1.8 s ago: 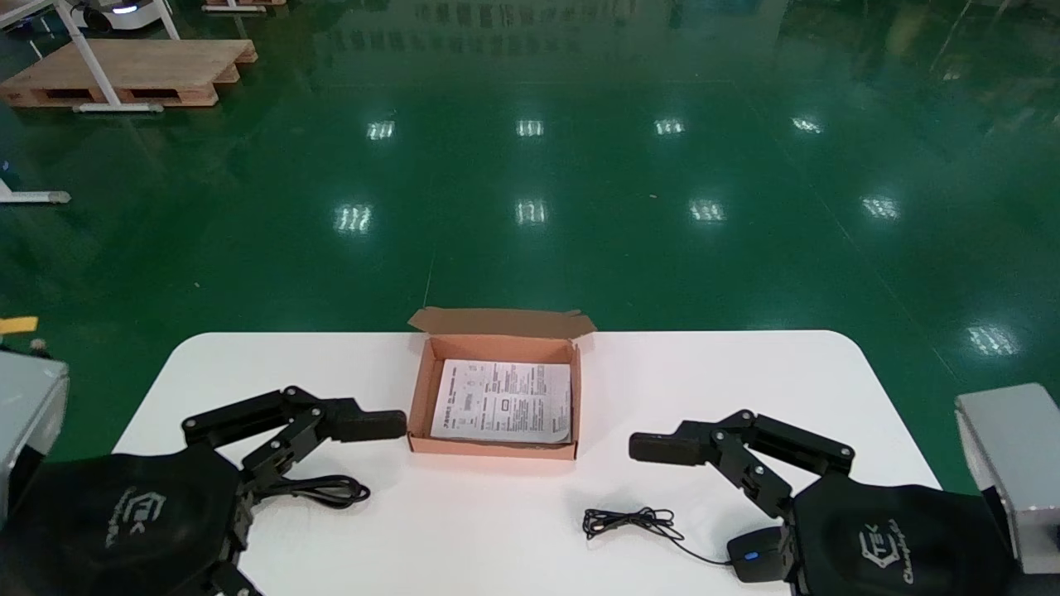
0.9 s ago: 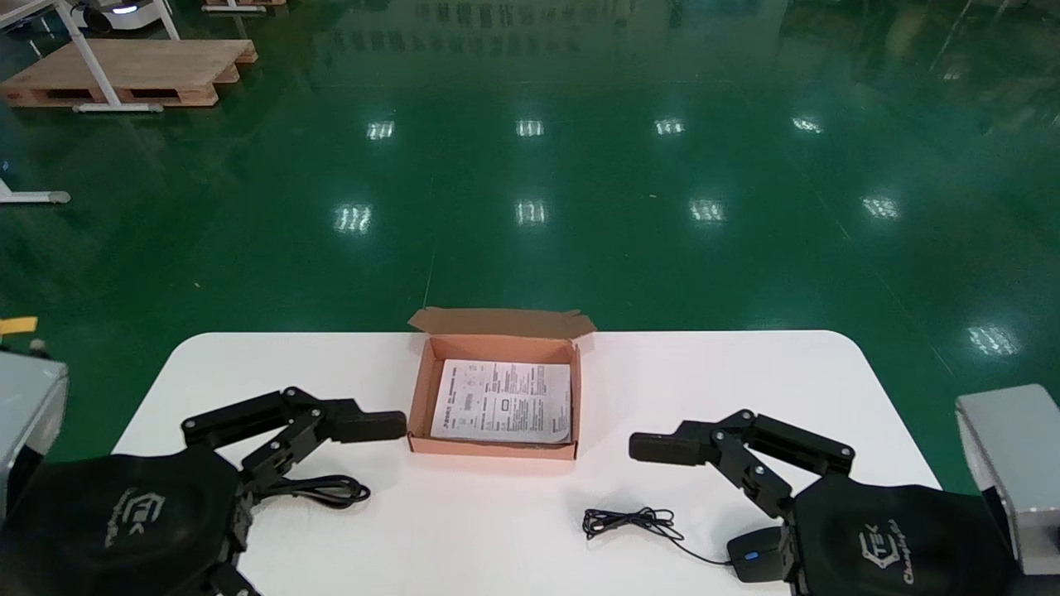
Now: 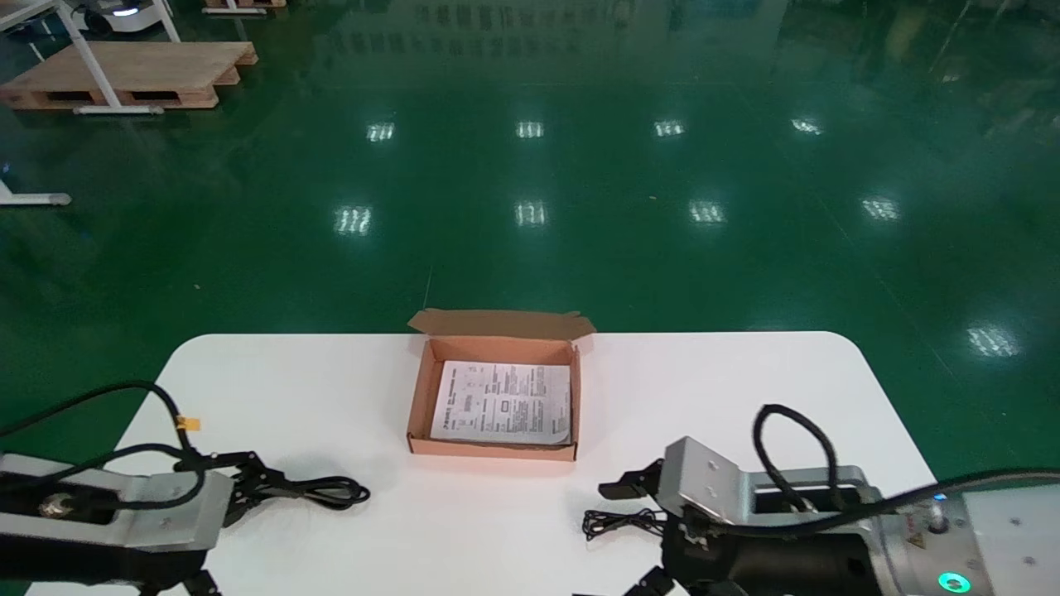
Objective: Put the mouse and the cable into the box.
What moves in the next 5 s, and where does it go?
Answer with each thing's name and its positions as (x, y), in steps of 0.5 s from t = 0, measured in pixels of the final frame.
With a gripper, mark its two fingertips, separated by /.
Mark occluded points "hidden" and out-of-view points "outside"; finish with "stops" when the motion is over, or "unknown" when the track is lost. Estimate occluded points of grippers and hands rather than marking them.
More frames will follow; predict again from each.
black bundled power cable: (298, 488) (298, 488) (298, 488) (298, 488) (298, 488) (298, 488) (298, 488) (298, 488) (299, 489) (300, 489) (325, 468)
robot's left gripper: (269, 591)/(293, 501) (269, 526)/(291, 458) (277, 527)/(298, 464) (279, 527)/(300, 465) (279, 526)/(300, 464) (279, 527)/(300, 465) (279, 526)/(300, 465) (284, 520)/(301, 470) (291, 507)/(299, 483) (295, 500)/(298, 491) (318, 443)/(320, 436)
robot's right gripper: (592, 594)/(608, 505) (585, 573)/(603, 487) (594, 583)/(611, 495) (604, 579)/(618, 507) (615, 550)/(627, 487) (621, 550)/(633, 486) (625, 553)/(636, 491) (623, 547)/(632, 495) (622, 533)/(627, 507) (623, 524)/(624, 516) (658, 449)/(660, 444)

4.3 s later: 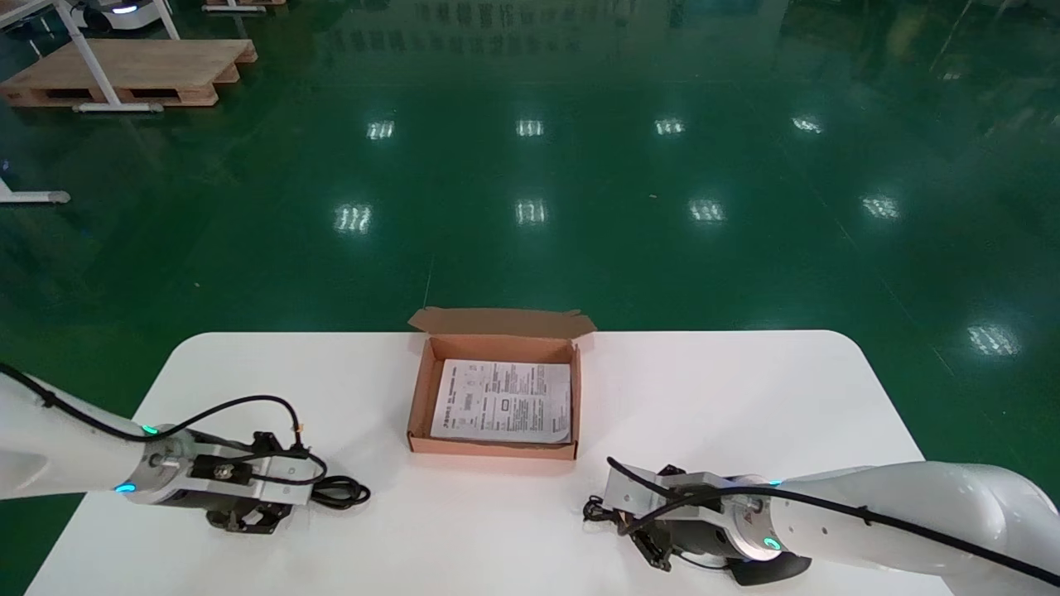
black bundled power cable: (300, 490) (300, 489) (402, 408) (501, 329) (506, 348) (520, 372) (500, 374) (485, 381) (474, 394) stops
black wired mouse: (767, 558) (768, 561) hidden hidden (747, 303) (778, 287) (711, 299) (754, 312) (764, 296) (687, 272) (691, 276)
robot's left gripper: (294, 502)/(298, 489) (296, 485)/(299, 477) (400, 369)/(401, 362) (494, 342)/(494, 334) (500, 345)/(501, 338) (503, 365)/(505, 359) (497, 367)/(498, 361) (495, 370)/(499, 357) (489, 379)/(500, 347) (484, 387)/(499, 339) (482, 389)/(499, 338)
robot's right gripper: (622, 526)/(625, 514) (632, 506)/(634, 500) (718, 304)/(722, 300) (763, 184)/(768, 180) (759, 195)/(763, 191) stops

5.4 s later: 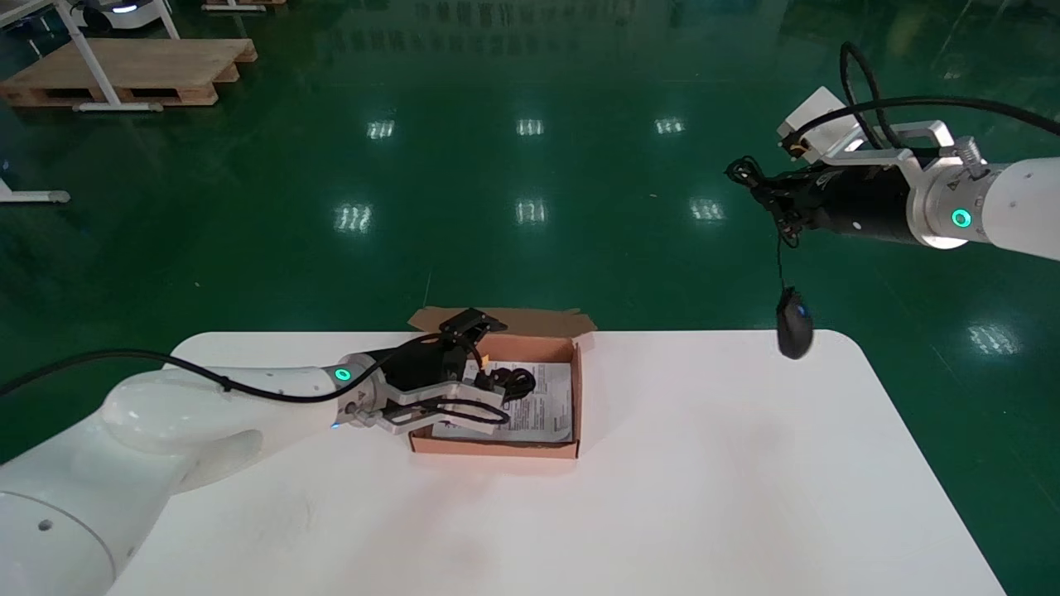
black wired mouse: (793, 323) (761, 318) (716, 321) (659, 328) (530, 385) (474, 452) (495, 419) (499, 418) (513, 406) (526, 416) (545, 427)
robot's left gripper: (479, 387)/(495, 336) (441, 371)/(454, 320) (394, 352)/(401, 301) (296, 300)/(287, 245) (288, 302)/(278, 246) (287, 304)/(277, 247) (286, 305)/(276, 248) (285, 306)/(275, 249) (284, 306)/(274, 249) (284, 306)/(274, 249) (289, 317)/(277, 259)
robot's right gripper: (759, 195)/(764, 191) (759, 195)/(764, 191) (746, 199)/(750, 195) (643, 201)/(647, 196) (495, 279)/(498, 273) (442, 353)/(444, 346) (439, 372)/(441, 365) (461, 340)/(463, 335) (485, 326)/(487, 321) (488, 337)/(492, 327) (489, 353)/(501, 326)

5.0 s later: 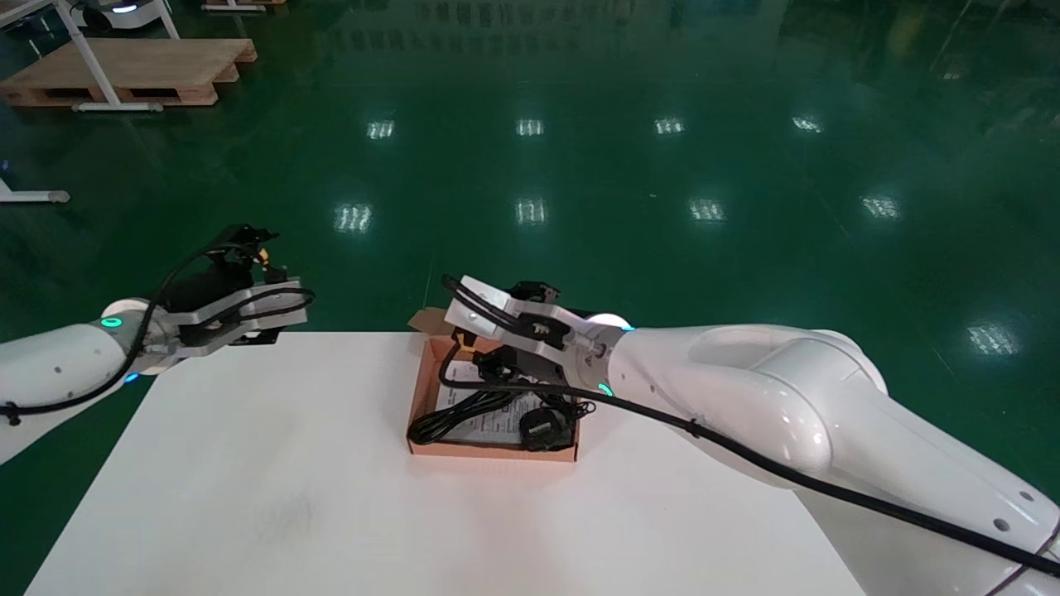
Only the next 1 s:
robot's left gripper: (289, 317)/(277, 259) (330, 370)/(308, 313) (382, 412)/(355, 351)
robot's right gripper: (489, 353)/(501, 326) (512, 433)/(538, 385) (525, 497)/(558, 434)

